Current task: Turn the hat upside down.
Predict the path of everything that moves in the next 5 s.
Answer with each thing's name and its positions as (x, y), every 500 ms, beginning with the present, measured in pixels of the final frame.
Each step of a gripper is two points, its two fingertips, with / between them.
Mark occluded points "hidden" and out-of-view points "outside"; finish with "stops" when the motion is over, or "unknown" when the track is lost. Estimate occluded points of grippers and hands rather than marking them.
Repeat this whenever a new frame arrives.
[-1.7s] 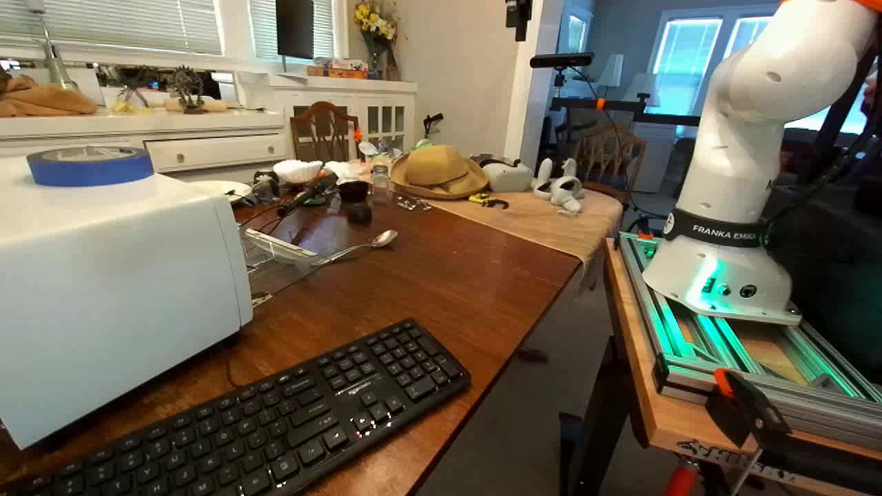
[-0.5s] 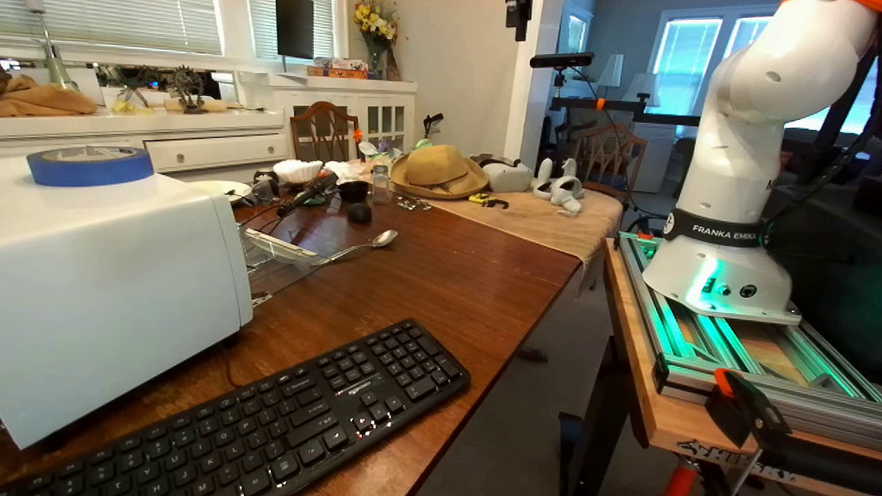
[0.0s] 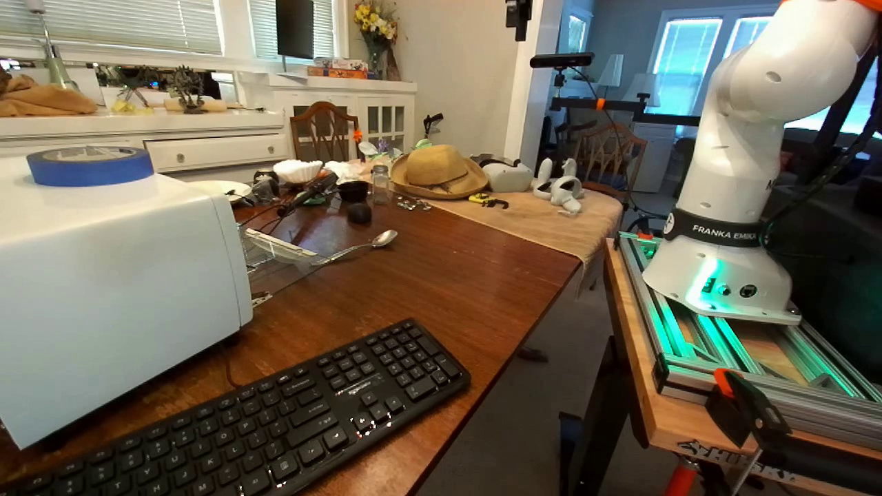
gripper: (520, 41)/(513, 29) (520, 41)/(513, 29) (521, 41)/(513, 29) (500, 42)/(490, 33) (472, 69)/(459, 68) (465, 93)/(450, 100) (459, 121)/(446, 133) (453, 139)/(440, 152) (444, 148)/(431, 162) (440, 155)/(435, 161) (439, 153)/(438, 154)

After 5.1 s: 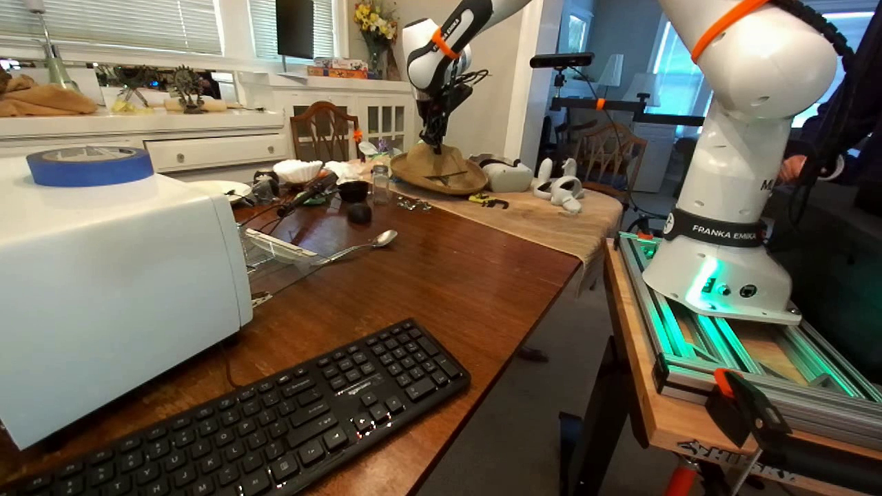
straw hat: (438, 169) (441, 124) (437, 65) (430, 50) (393, 68) (385, 70) (364, 72) (323, 78) (292, 83) (326, 77) (362, 68)
gripper: (440, 151)/(438, 152) (448, 105)/(446, 106) (451, 43)/(449, 43) (451, 23)/(451, 22) (414, 60)/(414, 58) (408, 63)/(408, 61) (386, 65)/(387, 63) (351, 68)/(352, 66) (317, 95)/(320, 92) (350, 85)/(352, 82) (373, 74)/(375, 70)

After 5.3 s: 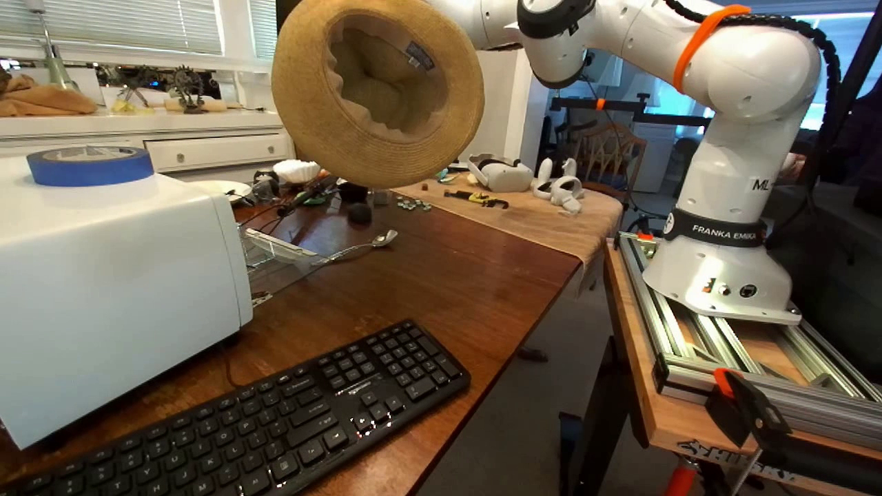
straw hat: (378, 85) (387, 129) (418, 260) stops
gripper: (383, 87)/(384, 83) (387, 115)/(387, 105) (380, 119)/(381, 80) (399, 125)/(398, 79) (437, 157)/(434, 122) (416, 154)/(417, 130) (412, 155)/(412, 133) (414, 197)/(420, 178) (415, 220)/(421, 201) (405, 225)/(412, 209) (403, 229)/(410, 213)

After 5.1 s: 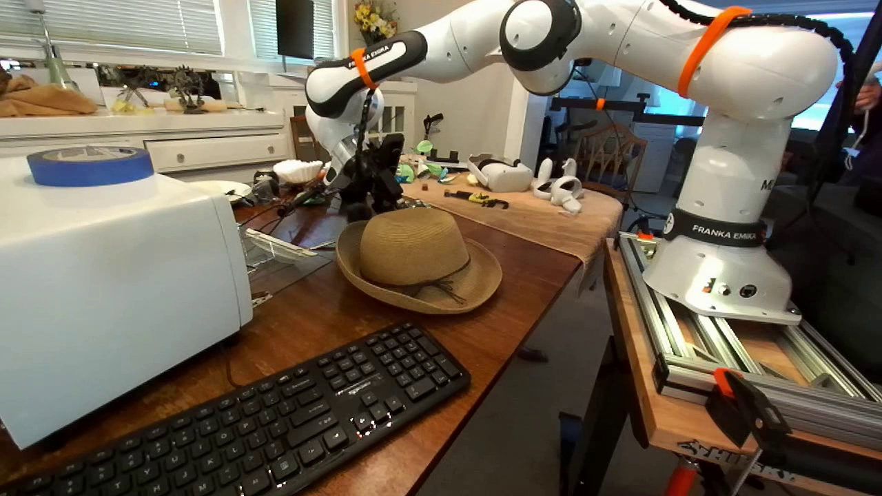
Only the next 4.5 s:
straw hat: (418, 260) (419, 263) (411, 249) (397, 215) (395, 181) (392, 147) (390, 145) (386, 172) (386, 188) (389, 190)
gripper: (405, 230)/(410, 217) (408, 228)/(409, 225) (408, 222)/(408, 221) (395, 143)/(395, 143) (386, 37)/(386, 36) (396, 38)/(395, 38) (413, 119)/(413, 119) (395, 160)/(395, 159) (383, 181)/(382, 181) (377, 192)/(377, 192)

